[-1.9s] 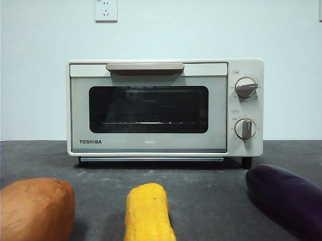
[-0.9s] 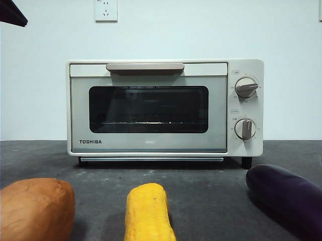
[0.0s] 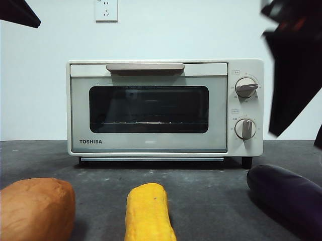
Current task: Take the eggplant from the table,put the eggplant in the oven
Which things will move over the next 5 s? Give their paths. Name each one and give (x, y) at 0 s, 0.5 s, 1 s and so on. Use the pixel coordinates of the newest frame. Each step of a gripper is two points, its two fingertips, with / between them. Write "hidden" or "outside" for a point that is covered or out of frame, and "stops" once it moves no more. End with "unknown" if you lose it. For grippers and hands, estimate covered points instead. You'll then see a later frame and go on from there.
purple eggplant: (296, 201) (294, 201) (296, 112) (308, 42) (312, 28) (305, 23) (250, 41) (175, 79) (158, 106) (158, 114) (157, 115)
oven door with glass window: (148, 107) (148, 107) (148, 107) (148, 107) (147, 107) (142, 161) stops
left gripper: (38, 28)/(41, 23) (37, 28)/(40, 23) (81, 28)/(84, 23) (132, 58)/(134, 55) (146, 68)/(150, 65) (121, 77)/(127, 74) (43, 31)/(49, 29) outside outside outside outside
right gripper: (273, 135)/(317, 147) (272, 194)/(312, 189) (271, 107)/(314, 105) (289, 37)/(321, 39) (294, 24)/(321, 26) (282, 13)/(321, 15) (215, 21)/(251, 30) (155, 79)/(172, 72) (145, 113)/(155, 105) (146, 119)/(155, 110) (141, 115)/(147, 104)

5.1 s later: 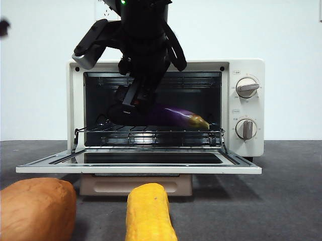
purple eggplant: (156, 115) (156, 115) (156, 115) (158, 113) (160, 107) (159, 110) (164, 110) (163, 110) (159, 111) stops
oven door with glass window: (143, 162) (143, 162) (143, 161) (144, 155) (147, 131) (150, 110) (150, 107) stops
left gripper: outside (29, 185)/(33, 181) (37, 183)/(40, 179) (42, 177)/(45, 172) (52, 144)/(55, 140) (68, 84)/(70, 82) (53, 45)/(55, 42) outside (27, 26)/(29, 22) (27, 31)/(30, 26) outside
right gripper: (140, 114)/(146, 103) outside outside outside outside outside outside (264, 8)/(268, 12) (265, 27)/(268, 32) (266, 33)/(269, 38) (266, 33)/(269, 38)

